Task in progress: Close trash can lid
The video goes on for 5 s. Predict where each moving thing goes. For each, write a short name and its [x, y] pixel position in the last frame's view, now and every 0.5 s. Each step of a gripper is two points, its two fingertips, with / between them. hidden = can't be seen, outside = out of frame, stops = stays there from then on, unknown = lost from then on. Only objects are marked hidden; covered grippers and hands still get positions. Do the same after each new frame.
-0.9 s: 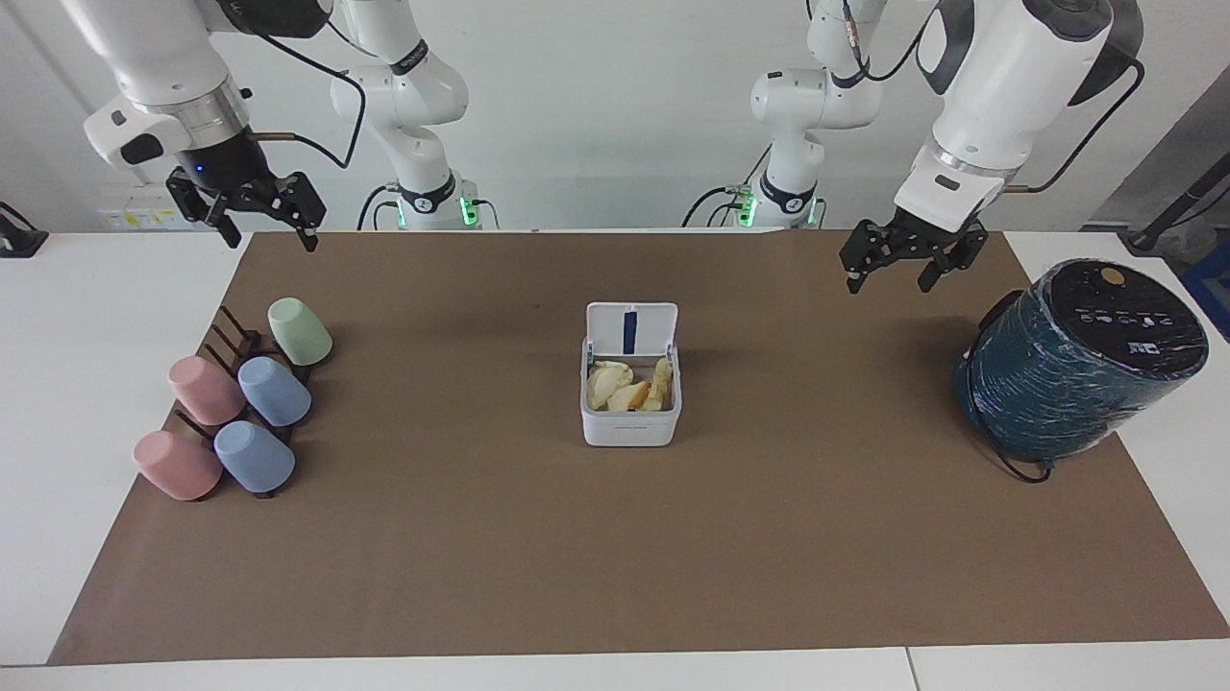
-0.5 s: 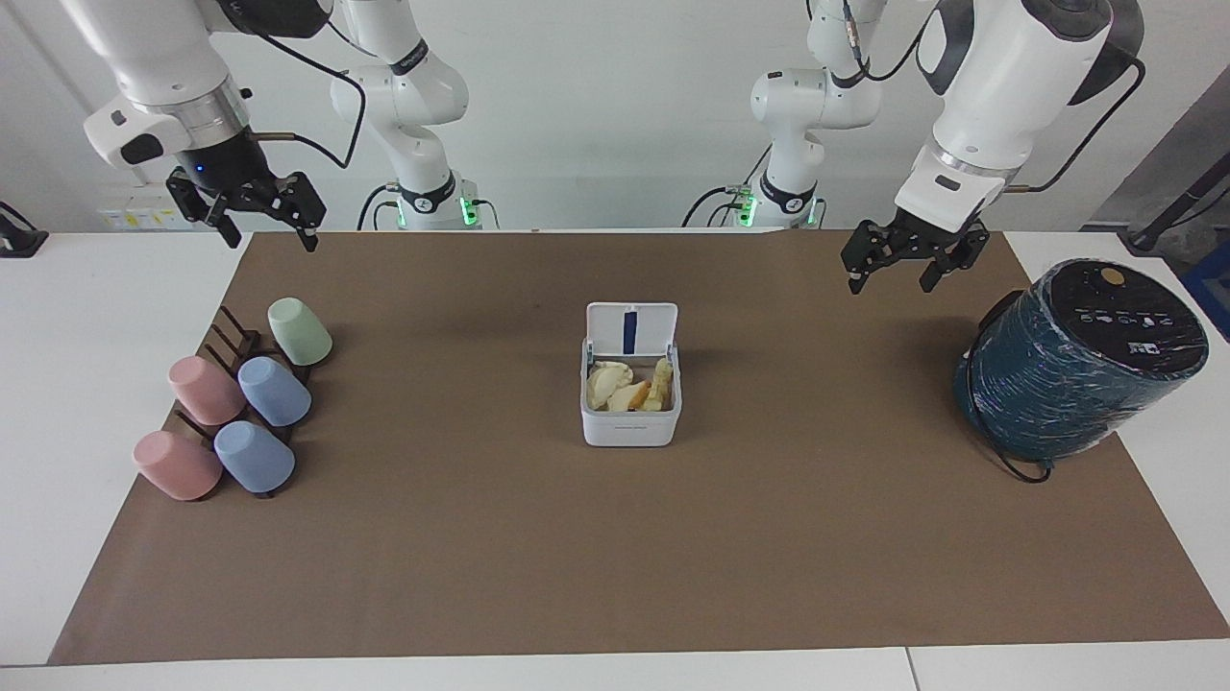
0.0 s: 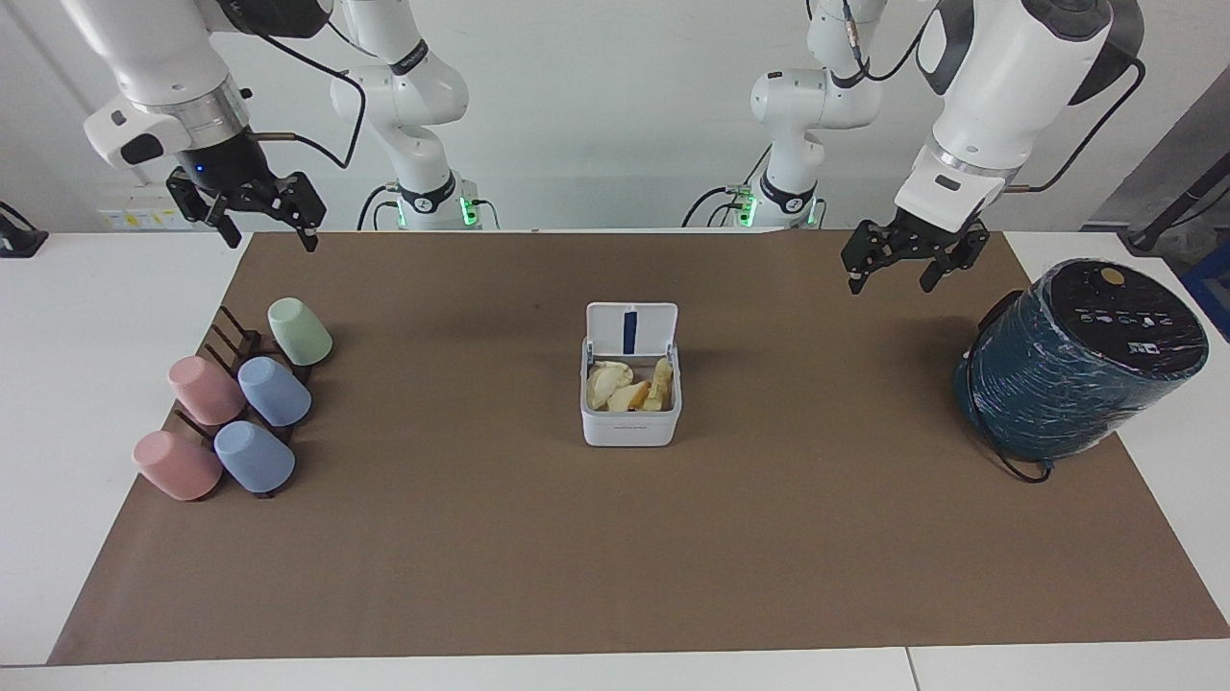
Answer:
white trash can lid: [630, 328] [630, 328] [630, 328] [630, 328] [630, 328] [630, 328] [630, 328] [630, 328] [630, 339] [630, 347] [630, 361]
right gripper: [851, 292]/[922, 290] [851, 292]/[922, 290] [849, 292]/[920, 290] [841, 290]/[911, 290] [783, 286]/[834, 284] [731, 275]/[753, 271] [680, 275]/[686, 272] [645, 295]/[651, 295] [628, 324]/[634, 324] [635, 353]/[641, 353] [636, 384]/[642, 384]

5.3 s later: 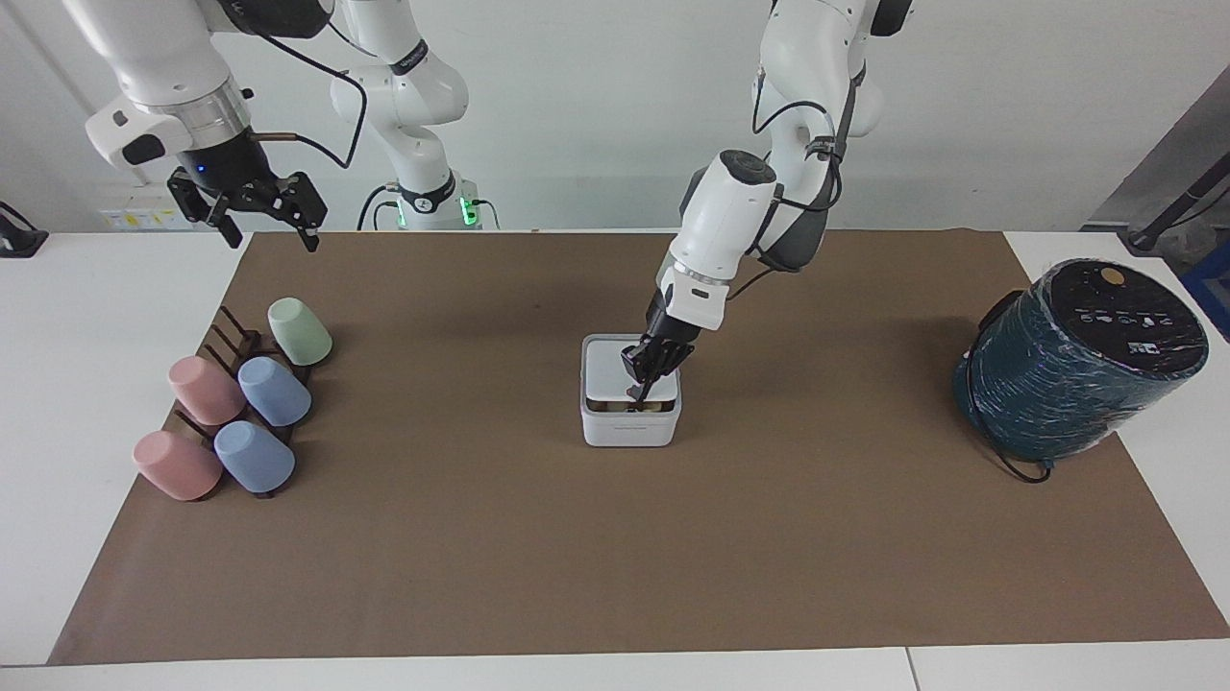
right gripper: [636, 399]/[642, 399] [635, 412]/[641, 412] [634, 413]/[640, 413] [664, 391]/[670, 391] [734, 350]/[740, 350] [870, 288]/[876, 288] [902, 276]/[910, 276] [918, 270]/[932, 270] [923, 267]/[961, 267] [913, 264]/[982, 265] [924, 269]/[996, 266]

